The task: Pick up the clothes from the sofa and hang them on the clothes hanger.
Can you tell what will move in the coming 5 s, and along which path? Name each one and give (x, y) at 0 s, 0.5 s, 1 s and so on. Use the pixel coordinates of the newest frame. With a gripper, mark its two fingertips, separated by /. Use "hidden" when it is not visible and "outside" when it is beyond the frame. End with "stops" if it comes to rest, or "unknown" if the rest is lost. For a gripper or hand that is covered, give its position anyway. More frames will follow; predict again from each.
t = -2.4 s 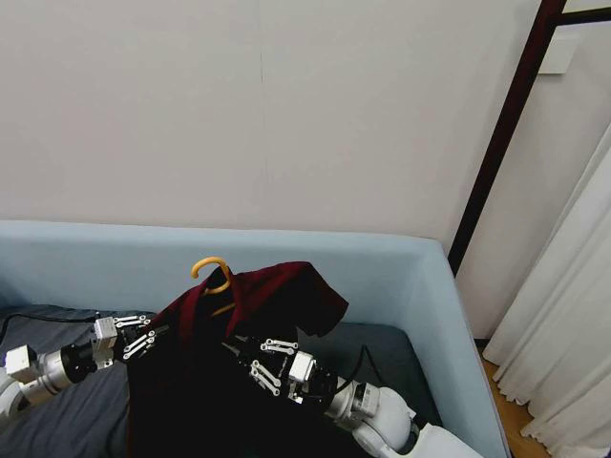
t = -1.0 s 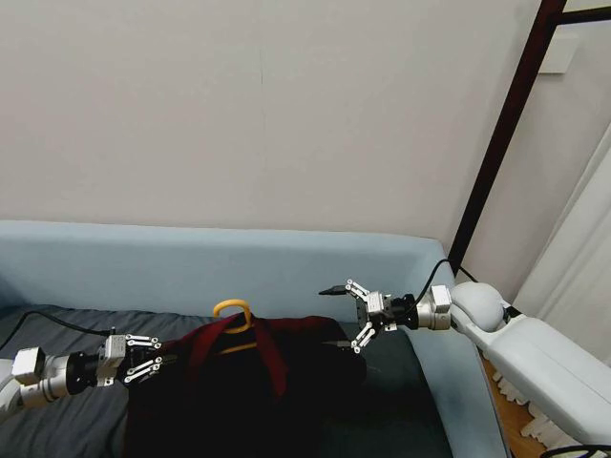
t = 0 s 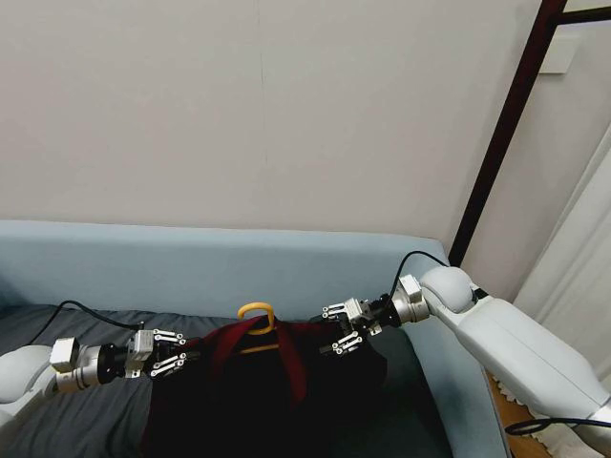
dark red shirt: (256, 395) (261, 398) (266, 387) (277, 369) (296, 347) (307, 336) (307, 341) (309, 343) (309, 343) (304, 339) (293, 331)
yellow clothes hanger: (260, 335) (260, 339) (267, 318) (281, 289) (300, 256) (307, 240) (298, 249) (293, 253) (295, 254) (293, 256) (288, 257)
robot's left gripper: (213, 344)/(213, 347) (214, 345)/(214, 348) (197, 318)/(200, 334) (133, 230)/(157, 255) (163, 260)/(200, 265) (169, 279)/(216, 285) (194, 290)/(235, 298) (224, 286)/(251, 292) (233, 279)/(239, 281) (218, 249)/(219, 249) (191, 209)/(191, 209)
robot's right gripper: (304, 331)/(309, 352) (305, 346)/(306, 349) (305, 330)/(306, 333) (328, 305)/(328, 307) (356, 277)/(355, 279) (344, 270)/(343, 271) (334, 279)/(333, 281) (331, 280)/(330, 282) (332, 279)/(331, 282) (336, 281)/(335, 283) (332, 286)/(331, 288)

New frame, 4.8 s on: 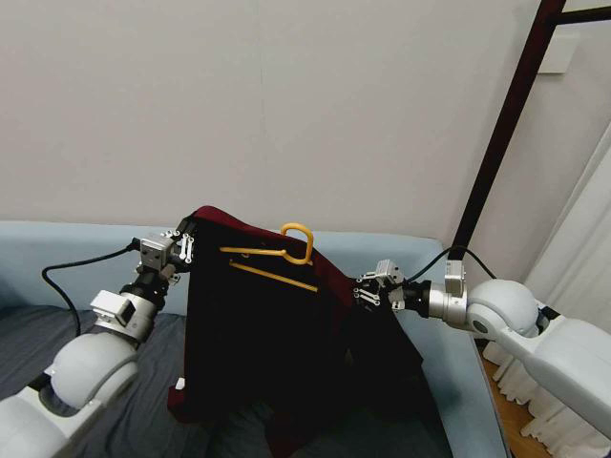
dark red shirt: (295, 333) (291, 328) (299, 335) (304, 340) (304, 343) (305, 344) (317, 339) (319, 341) (321, 341) stops
yellow clothes hanger: (287, 259) (289, 254) (290, 256) (292, 261) (293, 269) (295, 267) (309, 251) (312, 251) (313, 250) (315, 251) (319, 254)
robot's left gripper: (194, 214)/(194, 214) (199, 206)/(200, 206) (224, 254)/(225, 254) (242, 267)/(242, 267) (252, 281)/(252, 281) (252, 281)/(271, 293) (247, 283)/(287, 305) (307, 303)/(344, 328) (341, 309)/(365, 323) (346, 307)/(349, 309) (321, 280)/(322, 280)
robot's right gripper: (333, 286)/(333, 288) (332, 288)/(332, 289) (331, 287)/(331, 288) (332, 286)/(332, 287) (333, 291)/(333, 292) (335, 293)/(335, 293) (348, 280)/(348, 280) (347, 281)/(347, 281) (352, 279)/(352, 279) (353, 282)/(352, 283) (361, 283)/(360, 284)

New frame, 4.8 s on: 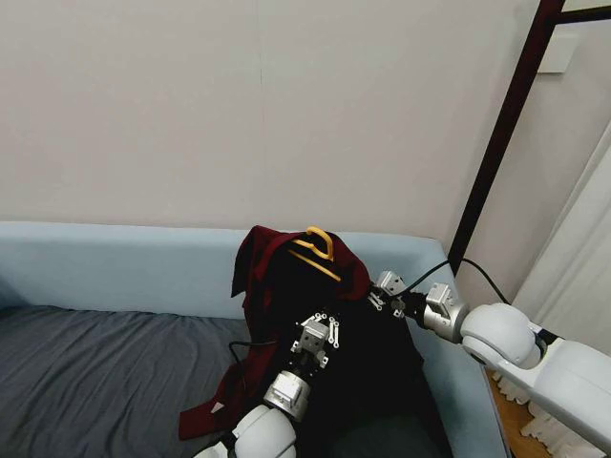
dark red shirt: (322, 343) (328, 343) (326, 341) (328, 338) (330, 336) (327, 337) (327, 337) (327, 337) (313, 331) (314, 328) (323, 331)
robot's left gripper: (337, 296)/(337, 297) (301, 274)/(301, 274) (285, 284)/(285, 284) (280, 289)/(286, 291) (248, 292)/(275, 298) (247, 286)/(280, 290) (255, 281)/(271, 282) (258, 275)/(258, 275) (223, 223)/(223, 224) (232, 198)/(232, 198) (265, 227)/(265, 227)
robot's right gripper: (354, 283)/(353, 284) (362, 286)/(361, 286) (359, 287)/(359, 288) (362, 286)/(361, 287) (368, 281)/(368, 282) (363, 284)/(362, 284) (362, 284)/(362, 285) (363, 284)/(363, 285) (369, 286)/(368, 287) (366, 291)/(366, 292) (369, 286)/(369, 286)

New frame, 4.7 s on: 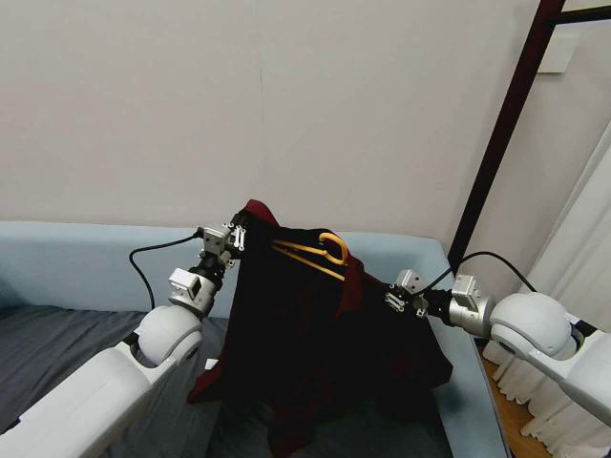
dark red shirt: (320, 329) (325, 332) (329, 335) (328, 333) (337, 327) (367, 318) (436, 296) (504, 274) (534, 272) (543, 268) (527, 209)
yellow clothes hanger: (327, 259) (324, 257) (321, 256) (325, 249) (347, 237) (376, 217) (441, 184) (546, 151) hidden hidden (576, 66)
robot's left gripper: (248, 210)/(248, 210) (279, 248)/(279, 248) (286, 263)/(288, 264) (238, 253)/(262, 263) (228, 251)/(267, 268) (209, 289)/(249, 296) (221, 292)/(261, 300) (227, 282)/(267, 290) (224, 272)/(265, 279) (224, 271)/(264, 276) (204, 280)/(245, 284)
robot's right gripper: (370, 288)/(370, 288) (368, 285)/(367, 286) (357, 287)/(357, 288) (364, 283)/(363, 283) (381, 274)/(380, 274) (414, 261)/(413, 262) (477, 236)/(476, 237) (582, 207)/(580, 208) outside outside (565, 130)/(564, 130)

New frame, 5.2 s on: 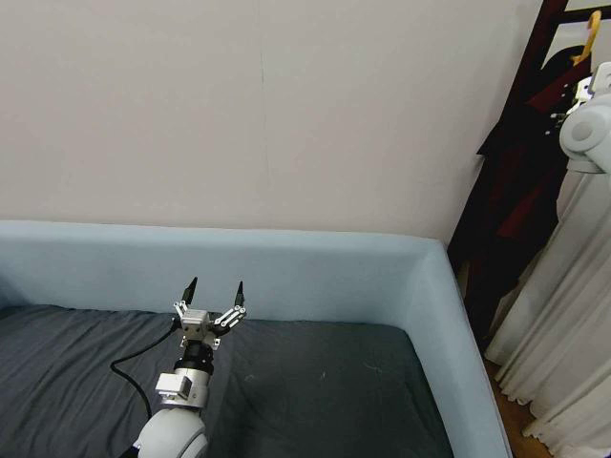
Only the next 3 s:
dark red shirt: (521, 186) (518, 179) (516, 172) (520, 173) (519, 174) (519, 180) (520, 181)
yellow clothes hanger: (576, 66) (580, 55) (584, 45) (577, 54) (571, 58) stops
robot's left gripper: (197, 280)/(239, 284) (193, 281)/(236, 284) (193, 282)/(235, 284) (195, 283)/(238, 286) (188, 292)/(230, 293) (171, 306)/(214, 300) (171, 330)/(215, 319)
robot's right gripper: (569, 118)/(568, 118) (576, 84)/(575, 84) (564, 97)/(563, 97) (553, 110)/(550, 110) (533, 111)/(506, 106) (436, 197)/(400, 208) (443, 291)/(406, 299)

